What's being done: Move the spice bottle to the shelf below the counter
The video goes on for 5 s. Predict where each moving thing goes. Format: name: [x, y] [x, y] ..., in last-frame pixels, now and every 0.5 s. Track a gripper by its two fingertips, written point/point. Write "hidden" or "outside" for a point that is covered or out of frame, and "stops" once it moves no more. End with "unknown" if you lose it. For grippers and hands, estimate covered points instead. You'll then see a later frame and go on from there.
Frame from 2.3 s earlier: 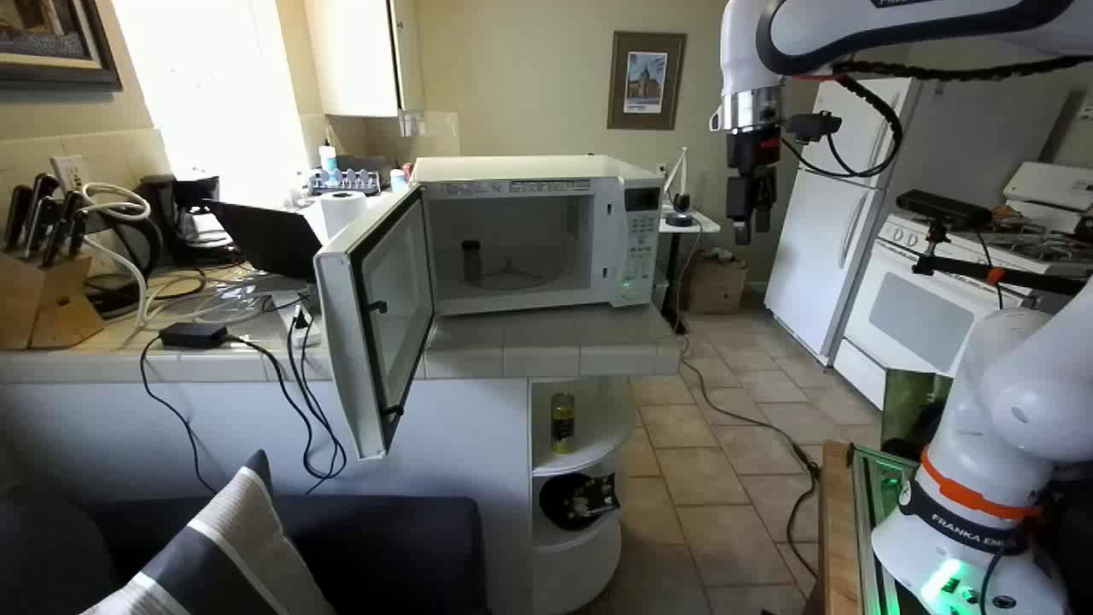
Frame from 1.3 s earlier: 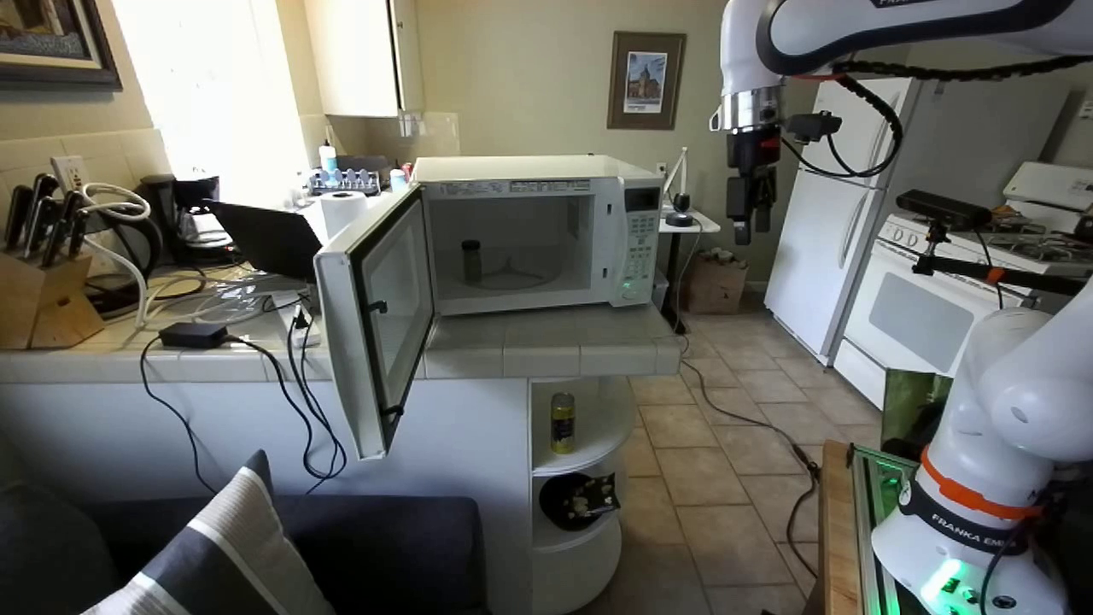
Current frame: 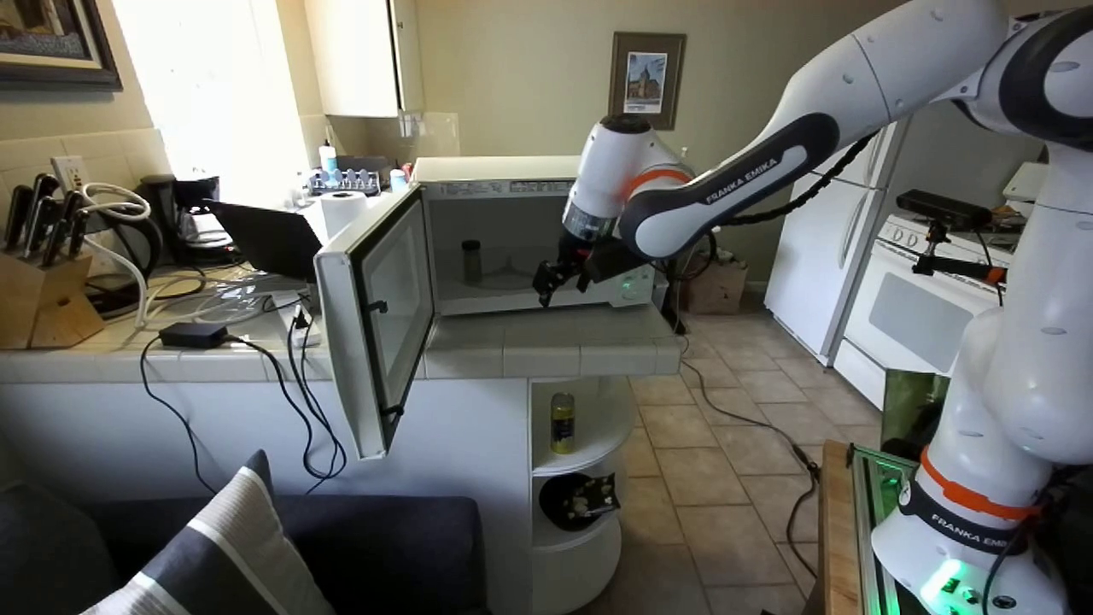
gripper: [579, 289]/[545, 303] [562, 279]/[527, 290] [544, 271]/[509, 279] [519, 261]/[484, 268] [510, 253]/[476, 262] [510, 253]/[476, 261] [507, 253]/[473, 261] [497, 255]/[461, 261] [491, 250]/[456, 253] stops

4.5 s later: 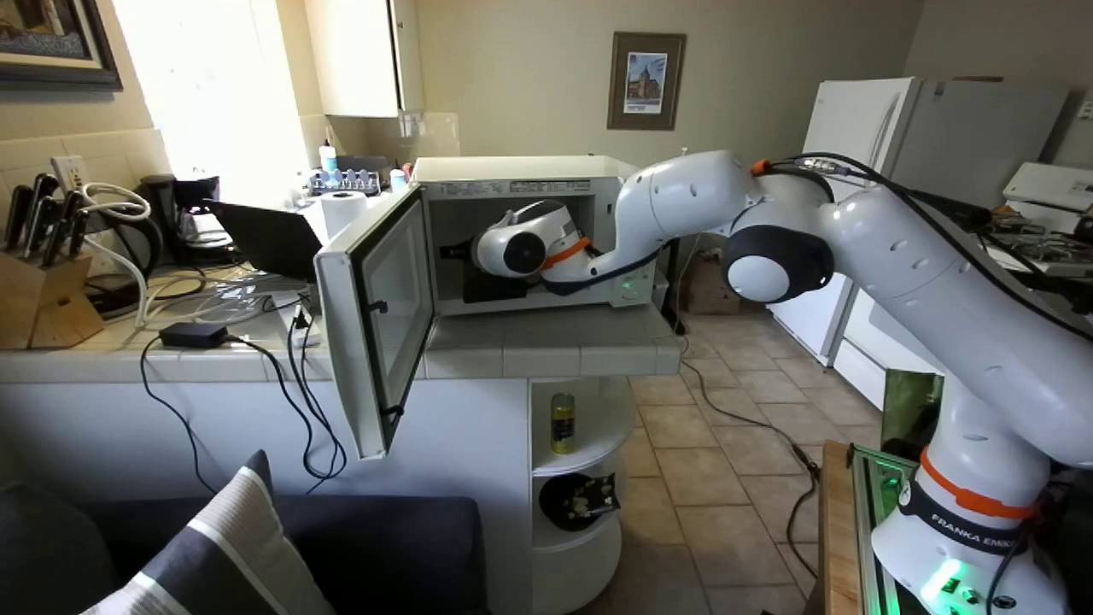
spice bottle with black cap: [471, 261] [471, 261] [471, 261] [470, 257] [467, 243] [476, 243] [492, 246] [508, 248] [519, 250] [526, 250] [533, 251]
gripper: [485, 248]/[450, 251] [484, 247]/[449, 249] [485, 248]/[459, 250] [480, 247]/[462, 249] [473, 223]/[454, 227] [491, 230]/[472, 235] [513, 238]/[494, 244] [527, 239]/[508, 245] [537, 232]/[516, 237] [538, 231]/[517, 236] [548, 236]/[527, 242]

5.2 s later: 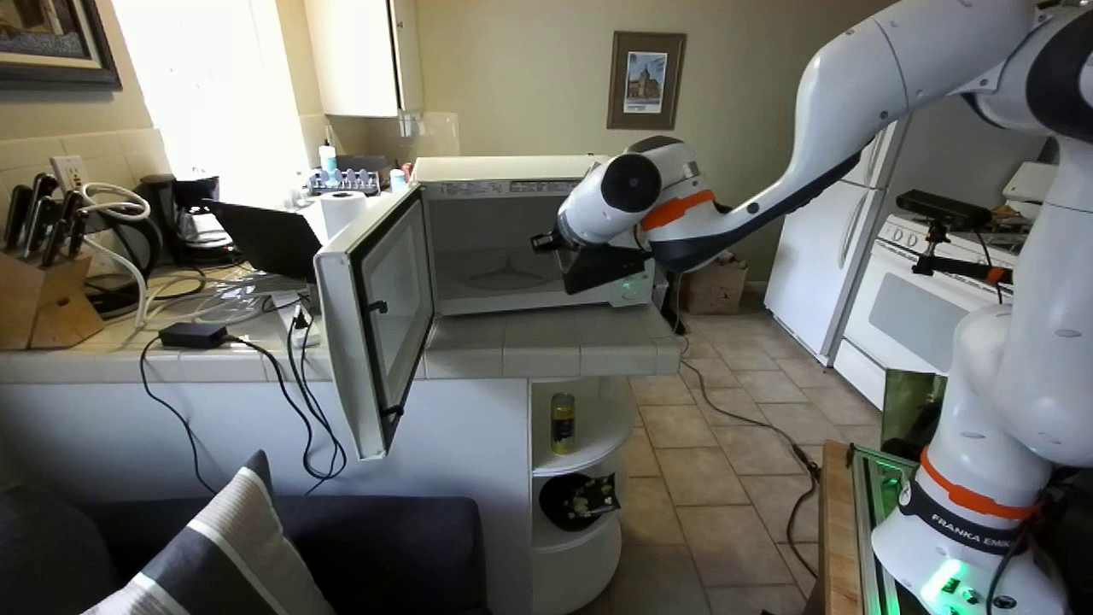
spice bottle with black cap: [557, 256] [605, 284] [639, 319] [643, 358] [632, 393] [620, 417] [618, 424] [616, 424] [608, 426] [606, 430] [605, 436]
gripper: [564, 241]/[543, 247] [617, 260]/[594, 265] [647, 302]/[623, 307] [648, 342]/[625, 346] [634, 378]/[612, 384] [621, 402]/[602, 409] [623, 410]/[604, 419] [620, 408]/[601, 417] [611, 409]/[592, 415] [612, 415]/[593, 420] [610, 420]/[592, 424]

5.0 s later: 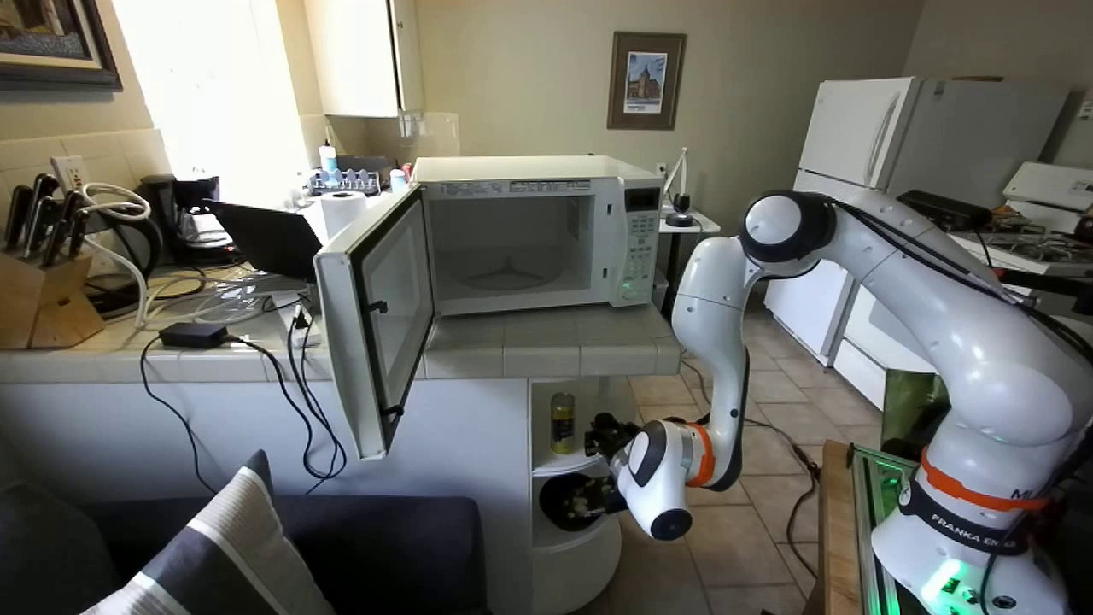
gripper: [610, 420]/[592, 424] [599, 418]/[581, 422] [595, 413]/[577, 416] [600, 412]/[583, 415] [598, 412]/[580, 414] [601, 414]/[580, 417] [609, 416]/[575, 421] [608, 417]/[574, 422] [591, 421]/[557, 427] [597, 428]/[564, 434] [612, 435]/[579, 442]

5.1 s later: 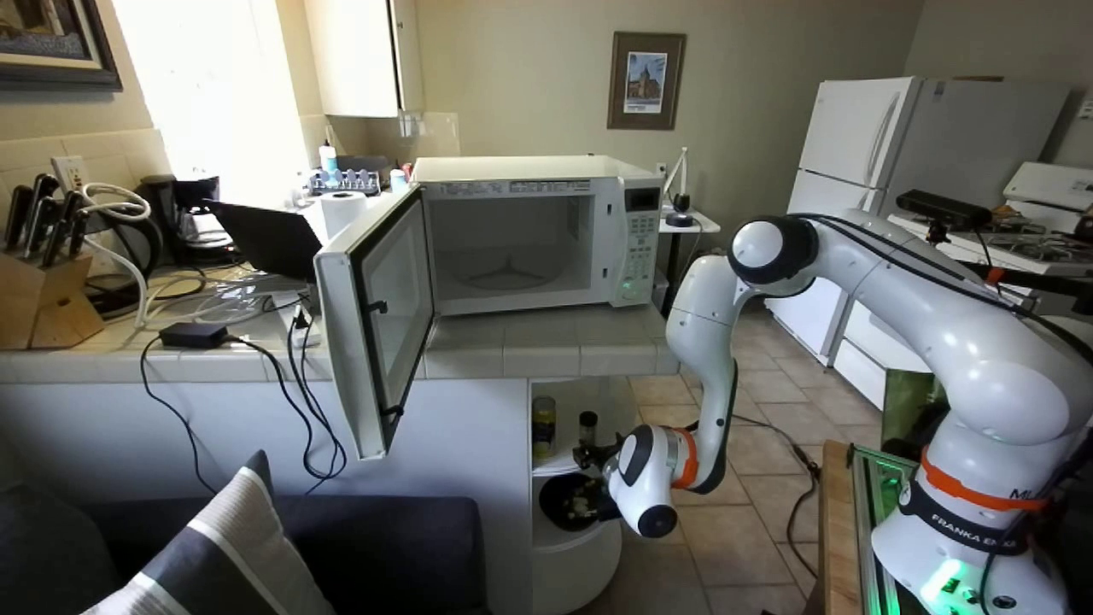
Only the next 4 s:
gripper: [614, 435]/[580, 441] [612, 441]/[578, 448] [621, 445]/[587, 455] [632, 429]/[596, 441] [638, 414]/[601, 433] [633, 389]/[599, 418] [633, 331]/[603, 358] [652, 259]/[624, 279] [657, 243]/[631, 260]

